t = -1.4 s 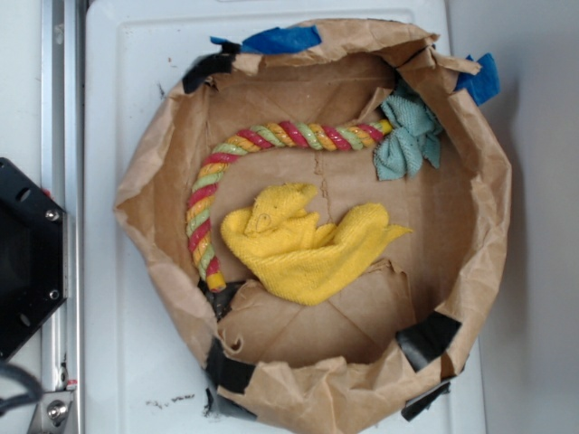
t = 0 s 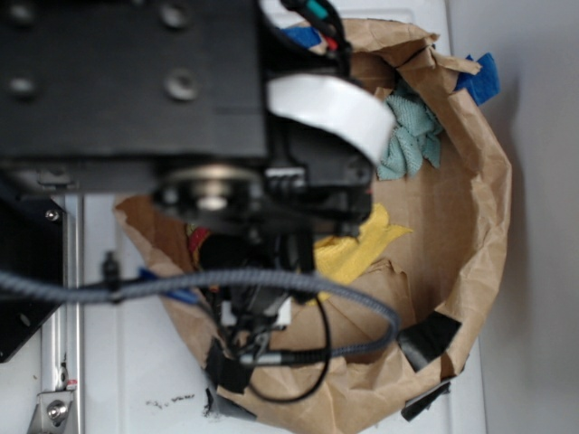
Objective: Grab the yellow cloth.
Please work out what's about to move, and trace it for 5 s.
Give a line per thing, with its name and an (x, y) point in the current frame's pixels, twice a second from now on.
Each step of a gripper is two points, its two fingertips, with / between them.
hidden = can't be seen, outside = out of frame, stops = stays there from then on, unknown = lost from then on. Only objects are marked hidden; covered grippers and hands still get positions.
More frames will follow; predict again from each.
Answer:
yellow cloth: (306, 245) (306, 245) (306, 245) (304, 245) (302, 246) (300, 246) (302, 242) (300, 227) (286, 203) (227, 202) (222, 198)
robot's right gripper: (266, 192)/(263, 309) (278, 186)/(274, 299) (291, 186)/(289, 293) (310, 184)/(311, 274) (305, 211)/(302, 297) (276, 251)/(269, 336) (287, 240)/(283, 320) (320, 228)/(320, 285) (306, 218)/(308, 246) (236, 213)/(238, 241) (241, 207)/(245, 237)

